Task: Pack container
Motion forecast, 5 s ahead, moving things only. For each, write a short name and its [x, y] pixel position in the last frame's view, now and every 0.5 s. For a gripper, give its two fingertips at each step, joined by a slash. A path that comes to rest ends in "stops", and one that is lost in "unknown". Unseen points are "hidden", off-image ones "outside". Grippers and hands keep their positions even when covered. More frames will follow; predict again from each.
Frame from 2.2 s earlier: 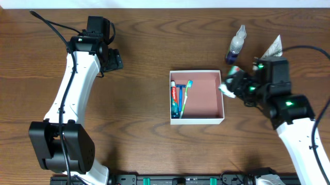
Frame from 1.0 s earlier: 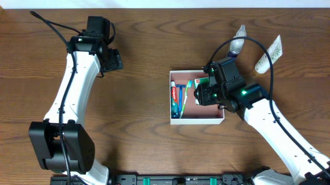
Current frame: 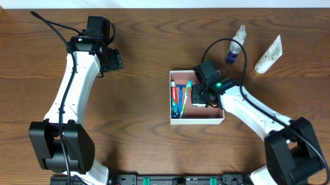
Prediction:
robot's right gripper: [194, 96]/[205, 96] [193, 97]/[204, 97] [193, 96]/[203, 96] [192, 95]/[203, 95] [192, 95]/[203, 95] [193, 94]/[204, 95] [193, 97]/[203, 97] [192, 97]/[203, 97] [190, 97]/[204, 97] [189, 95]/[205, 96] [185, 70]/[205, 68]

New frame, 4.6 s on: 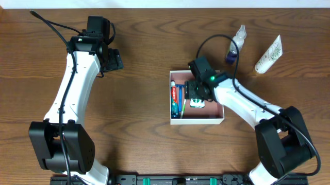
clear pump bottle with purple liquid: [236, 46] [236, 46] [236, 46] [236, 46] [236, 46] [236, 46] [236, 46] [236, 46] [237, 45] [237, 47] [245, 45]
robot's right gripper: [187, 92]/[204, 92] [187, 63]/[210, 60] [239, 31]/[268, 36] [234, 28]/[261, 32] [229, 33]/[253, 37] [233, 35]/[247, 38] [234, 35]/[246, 37] [237, 34]/[247, 37] [239, 34]/[246, 36] [239, 34]/[246, 36] [249, 31]/[256, 33]

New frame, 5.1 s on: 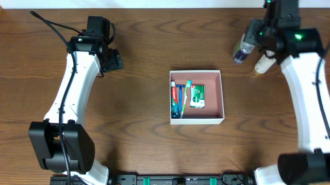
clear pump bottle with purple liquid: [246, 45] [240, 64] [225, 73] [216, 77] [215, 77] [213, 78] [213, 81] [213, 84] stops
robot's right gripper: [251, 31]/[259, 33] [243, 54]/[252, 56] [228, 59]/[236, 60] [218, 63]/[225, 64] [215, 64]/[223, 65] [213, 64]/[220, 64] [212, 71]/[219, 71] [212, 72]/[219, 72] [212, 72]/[219, 72] [211, 73]/[225, 73] [211, 72]/[227, 73]

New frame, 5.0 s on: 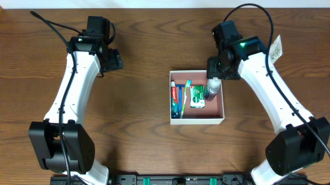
white tube with leaf print: [269, 57] [269, 57] [269, 57] [269, 57] [270, 62] [271, 66] [256, 76] [242, 87] [229, 93] [221, 94] [219, 98]
robot's right gripper: [211, 72]/[227, 73] [246, 35]/[273, 38] [285, 42]/[313, 48] [274, 50]/[287, 51] [277, 52]/[277, 52] [282, 59]/[282, 59] [285, 77]/[285, 77] [256, 90]/[256, 90] [239, 92]/[239, 92] [229, 89]/[229, 89] [229, 91]/[229, 91]

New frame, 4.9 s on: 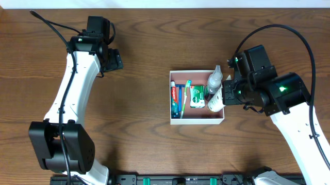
robot's right gripper: [228, 92]/[228, 92] [227, 92]/[227, 92] [221, 92]/[221, 92] [221, 92]/[222, 92] [221, 93]/[221, 93] [217, 94]/[224, 93] [216, 91]/[226, 91] [214, 64]/[246, 62] [305, 51]/outside [313, 75]/outside [298, 76]/[315, 99]

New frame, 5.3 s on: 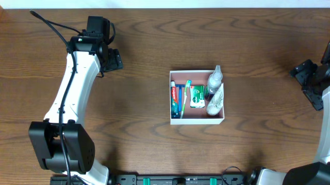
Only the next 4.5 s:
robot's left gripper: [86, 67]/[113, 62] [84, 65]/[111, 59] [72, 79]/[101, 69] [77, 102]/[107, 99] [81, 101]/[109, 99] [86, 104]/[114, 103] stops
robot's right gripper: [297, 75]/[314, 99] [297, 75]/[314, 99] [297, 75]/[314, 99] [297, 76]/[314, 99] [297, 75]/[314, 99] [297, 76]/[314, 99] [297, 75]/[314, 99] [297, 75]/[314, 99] [297, 75]/[314, 99] [303, 75]/[321, 101]

